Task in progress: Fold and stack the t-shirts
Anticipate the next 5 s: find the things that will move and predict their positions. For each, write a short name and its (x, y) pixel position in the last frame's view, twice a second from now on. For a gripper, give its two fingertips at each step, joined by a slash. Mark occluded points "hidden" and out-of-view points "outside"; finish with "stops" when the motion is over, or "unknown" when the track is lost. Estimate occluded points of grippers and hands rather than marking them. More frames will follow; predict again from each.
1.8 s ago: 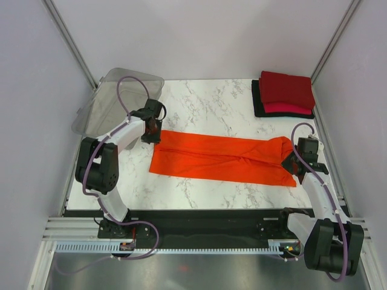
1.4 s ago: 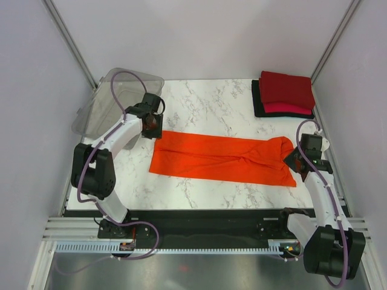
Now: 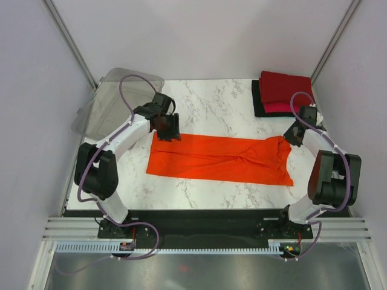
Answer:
robot's left gripper: (172, 140)/(180, 139) (178, 142)/(187, 142) (173, 140)/(182, 140) (178, 142)/(187, 143) (180, 142)/(189, 143) (180, 142)/(189, 143) (180, 142)/(189, 143) (180, 142)/(189, 143) (181, 142)/(189, 144) stops
robot's right gripper: (287, 140)/(287, 140) (289, 141)/(289, 141) (287, 124)/(288, 125) (286, 128)/(292, 132) (277, 152)/(283, 156) (278, 152)/(283, 157) (280, 155)/(281, 155) (279, 150)/(279, 150) (276, 157)/(276, 157) (272, 164)/(272, 164) (271, 166)/(271, 166)

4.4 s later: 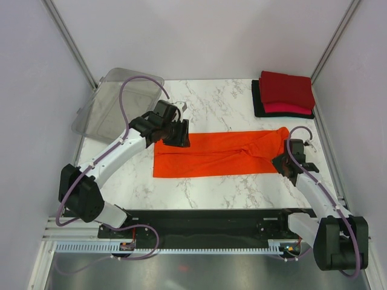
robot's left gripper: (181, 144)/(190, 145) (180, 145)/(189, 146) (180, 146)/(189, 147) (179, 145)/(188, 147) (180, 146)/(189, 147) (193, 139)/(202, 140) (187, 140)/(195, 140) (186, 139)/(194, 139) (185, 138)/(194, 138) (184, 133)/(193, 134) (178, 147)/(187, 148)
robot's right gripper: (273, 162)/(273, 162) (271, 166)/(271, 166) (269, 169)/(269, 169) (272, 150)/(277, 156) (280, 134)/(287, 140) (281, 130)/(287, 134) (281, 130)/(284, 132) (287, 135)/(287, 135) (288, 132)/(292, 135) (267, 131)/(273, 134) (252, 141)/(259, 143)

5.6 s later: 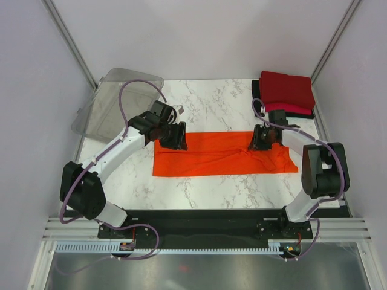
robot's left gripper: (177, 148)/(187, 149) (177, 148)/(187, 149) (178, 149)/(188, 150) (199, 150)/(208, 150) (223, 154)/(231, 154) (231, 160)/(239, 160) (233, 160)/(241, 161) (235, 159)/(242, 159) (237, 160)/(242, 160) (239, 160)/(239, 160) (236, 159)/(236, 159)
robot's right gripper: (249, 148)/(251, 149) (248, 151)/(248, 151) (235, 163)/(239, 164) (252, 155)/(255, 157) (249, 159)/(250, 159) (252, 159)/(256, 161) (267, 164)/(272, 168) (269, 172)/(274, 177) (268, 171)/(273, 176) (269, 174)/(269, 174) (271, 171)/(271, 171)

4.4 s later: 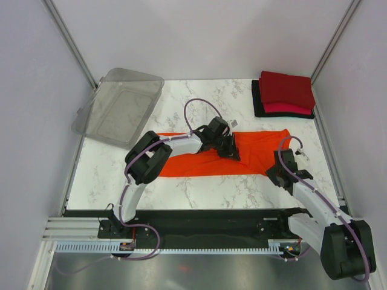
robot's left gripper: (240, 160)/(240, 160) (238, 159)/(238, 159) (236, 160)/(236, 160) (235, 162)/(235, 162) (229, 163)/(233, 163) (223, 151)/(228, 151) (215, 150)/(220, 150) (227, 159)/(227, 159) (234, 169)/(234, 169) (242, 162)/(243, 162) (235, 156)/(237, 156)
robot's right gripper: (267, 173)/(270, 176) (270, 172)/(270, 172) (271, 169)/(271, 169) (271, 172)/(271, 172) (269, 172)/(269, 172) (268, 160)/(268, 160) (264, 150)/(264, 150) (264, 148)/(264, 148) (265, 148)/(265, 148) (266, 146)/(266, 146) (273, 139)/(275, 141)

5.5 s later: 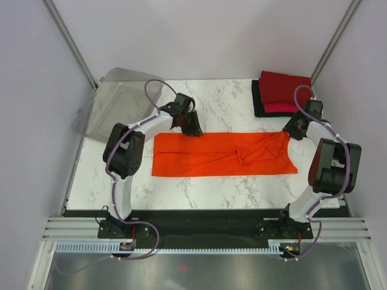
robot's left gripper: (201, 136)/(203, 135) (193, 138)/(196, 137) (193, 137)/(195, 136) (194, 130)/(197, 129) (187, 127)/(191, 126) (181, 149)/(185, 148) (183, 149)/(188, 148) (183, 157)/(189, 156) (187, 155)/(192, 154) (181, 157)/(186, 156) (181, 157)/(185, 156)
robot's right gripper: (284, 131)/(289, 135) (283, 130)/(286, 132) (288, 130)/(288, 130) (290, 125)/(293, 128) (291, 129)/(291, 129) (287, 147)/(288, 148) (294, 153)/(296, 156) (295, 156)/(299, 161) (292, 163)/(296, 169) (299, 166)/(299, 166) (301, 166)/(301, 166)

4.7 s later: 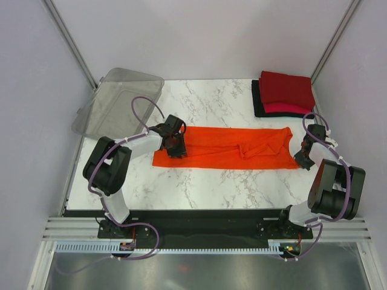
orange t-shirt: (224, 148) (224, 148) (224, 149) (224, 151) (224, 152) (219, 157) (215, 160) (212, 163) (202, 163) (192, 160) (186, 152)
robot's left gripper: (181, 157)/(186, 156) (180, 157)/(185, 156) (175, 162)/(182, 161) (175, 157)/(182, 156) (171, 163)/(178, 161) (161, 178)/(168, 175) (175, 146)/(181, 143) (168, 159)/(175, 156) (156, 167)/(163, 164) (145, 151)/(151, 148) (165, 154)/(171, 152)
robot's right gripper: (301, 166)/(301, 166) (302, 165)/(302, 165) (301, 163)/(302, 164) (298, 147)/(302, 151) (278, 139)/(282, 143) (270, 140)/(274, 144) (267, 140)/(271, 144) (264, 143)/(268, 146) (253, 144)/(258, 146) (233, 121)/(237, 123) (215, 102)/(220, 103)

